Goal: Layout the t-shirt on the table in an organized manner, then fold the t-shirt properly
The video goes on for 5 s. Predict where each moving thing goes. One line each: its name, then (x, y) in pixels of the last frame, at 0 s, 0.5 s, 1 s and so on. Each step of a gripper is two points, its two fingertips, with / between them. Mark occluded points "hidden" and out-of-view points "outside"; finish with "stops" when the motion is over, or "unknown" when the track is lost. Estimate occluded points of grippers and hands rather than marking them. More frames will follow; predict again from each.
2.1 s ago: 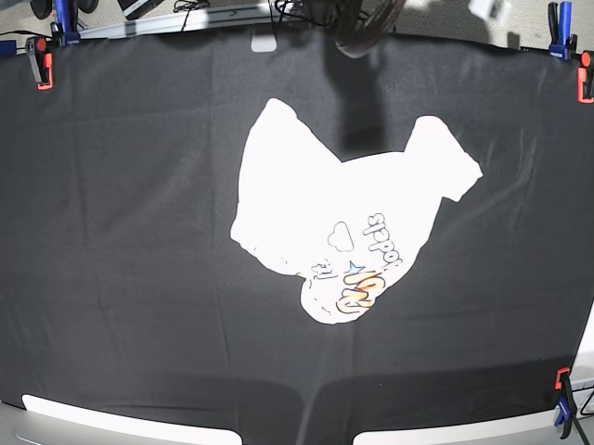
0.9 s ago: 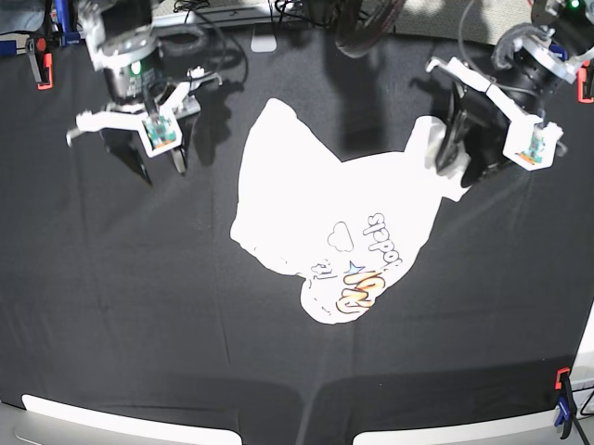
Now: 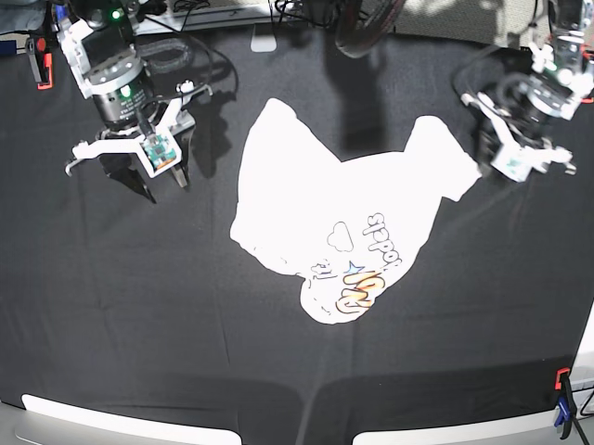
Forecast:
white printed t-shirt: (341, 209) (339, 210) (338, 211) (338, 211) (338, 211) (338, 210) (338, 210) (334, 210) (304, 207) (236, 210) (211, 210)
robot's left gripper: (499, 183)/(485, 173) (472, 182)/(459, 169) (460, 198)/(452, 190) (456, 191)/(456, 191) (457, 190)/(457, 190) (457, 190)/(457, 190) (457, 190)/(457, 190) (457, 190)/(457, 190) (488, 225)/(488, 224) (468, 208)/(468, 208) (424, 159)/(405, 142)
robot's right gripper: (171, 188)/(144, 202) (170, 188)/(144, 202) (180, 178)/(155, 195) (172, 170)/(152, 187) (243, 195)/(224, 213) (308, 134)/(291, 152) (300, 112)/(286, 131) (271, 138)/(270, 139) (134, 173)/(133, 174) (24, 213)/(22, 214) (10, 216)/(8, 217)

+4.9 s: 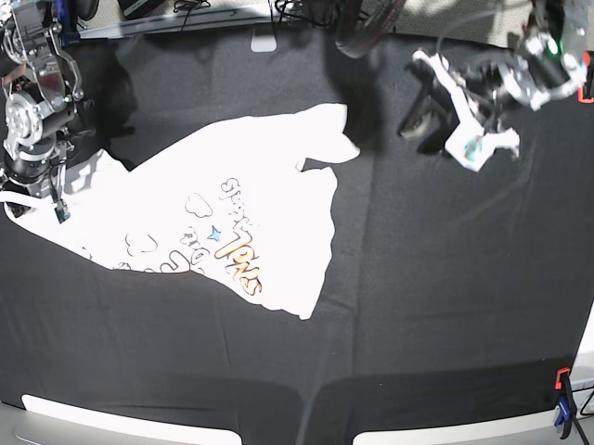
white printed t-shirt: (211, 210) (211, 210) (211, 210) (211, 210) (211, 221) (220, 270) (214, 326) (213, 368) (242, 341) (271, 296) (293, 253)
robot's left gripper: (425, 150)/(408, 135) (386, 155)/(373, 134) (342, 159)/(332, 139) (346, 148)/(337, 129) (345, 182)/(344, 182) (360, 371)/(360, 371) outside outside (520, 435)/(520, 435) (543, 320)/(543, 320) (540, 287)/(540, 287)
robot's right gripper: (10, 216)/(8, 217) (10, 217)/(8, 218) (13, 214)/(11, 215) (13, 214)/(11, 215) (13, 215)/(11, 215) (7, 301)/(5, 301) outside outside (103, 373)/(101, 374) (160, 255)/(158, 257) (210, 130)/(209, 132)

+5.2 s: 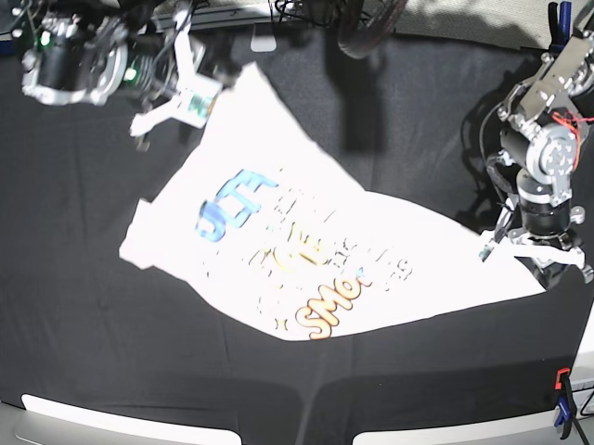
white printed t-shirt: (299, 236) (308, 211) (294, 178) (289, 163) (292, 160) (286, 151) (280, 141) (277, 135) stops
robot's left gripper: (553, 285)/(553, 285) (550, 261)/(549, 261) (542, 178)/(542, 178) (540, 133)/(539, 132) (535, 105)/(535, 105) (517, 78)/(517, 78) (494, 67)/(483, 55) (477, 95)/(461, 80) (461, 228)/(441, 213) (421, 271)/(406, 260) (440, 268)/(428, 263)
robot's right gripper: (228, 92)/(227, 94) (145, 93)/(143, 95) (34, 92)/(32, 94) (18, 92)/(16, 93) outside (5, 112)/(4, 112) (15, 108)/outside (15, 148)/outside (1, 227)/outside (21, 209)/(2, 209) (26, 202)/(7, 202)

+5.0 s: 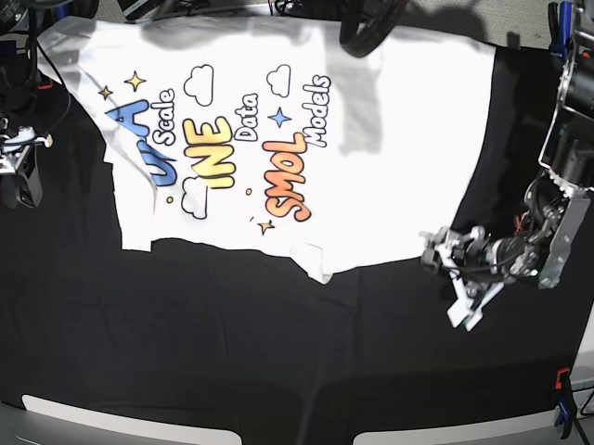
white printed t-shirt: (277, 135) (277, 135) (277, 135) (277, 136) (261, 127) (244, 111) stops
robot's left gripper: (440, 268)/(428, 263) (424, 248)/(413, 243) (413, 247)/(403, 241) (411, 246)/(410, 246) (372, 201)/(372, 200) (353, 83)/(352, 82) (346, 73)/(336, 48) (384, 137)/(370, 115) (371, 124)/(356, 104) (360, 107)/(345, 88) (360, 101)/(346, 82)

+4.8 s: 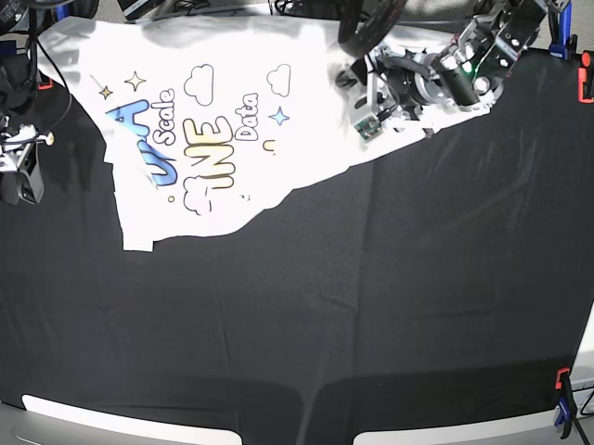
white printed t-shirt: (241, 108) (241, 108) (241, 108) (242, 107) (242, 107) (245, 106) (255, 97) (258, 94) (260, 91) stops
robot's left gripper: (359, 102)/(344, 83) (348, 99)/(347, 99) (361, 109)/(360, 109) stops
robot's right gripper: (27, 198)/(9, 198) (25, 205)/(6, 204) (90, 186)/(71, 188) (108, 218)/(91, 215) (129, 212)/(122, 211) (136, 210)/(134, 210) (158, 155)/(157, 156) (223, 64)/(210, 77) (214, 99)/(194, 115) (229, 55)/(208, 67) (202, 76)/(181, 82)

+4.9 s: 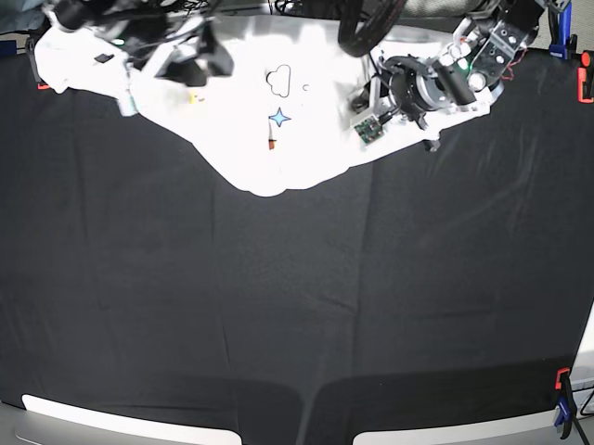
white printed t-shirt: (261, 90) (261, 90) (264, 88) (268, 92) (269, 100) (268, 136) (274, 159) (280, 178) (286, 203) (288, 220) (289, 230)
robot's left gripper: (360, 109)/(360, 108) (360, 109)/(360, 108) (360, 109)/(360, 108) (360, 109)/(360, 108) (345, 150)/(344, 149) (409, 244)/(408, 244) (439, 275)/(439, 275) (482, 308)/(482, 307) (473, 344)/(473, 344) (483, 348)/(483, 348) (470, 368)/(470, 368)
robot's right gripper: (221, 70)/(199, 78) (200, 59)/(185, 59) (244, 56)/(230, 56) (196, 64)/(195, 64) (90, 133)/(89, 133) (27, 254)/(26, 254) (78, 280)/(77, 280) (95, 328)/(94, 328) (131, 381)/(130, 381) (146, 396)/(145, 396) (145, 397)/(144, 397)

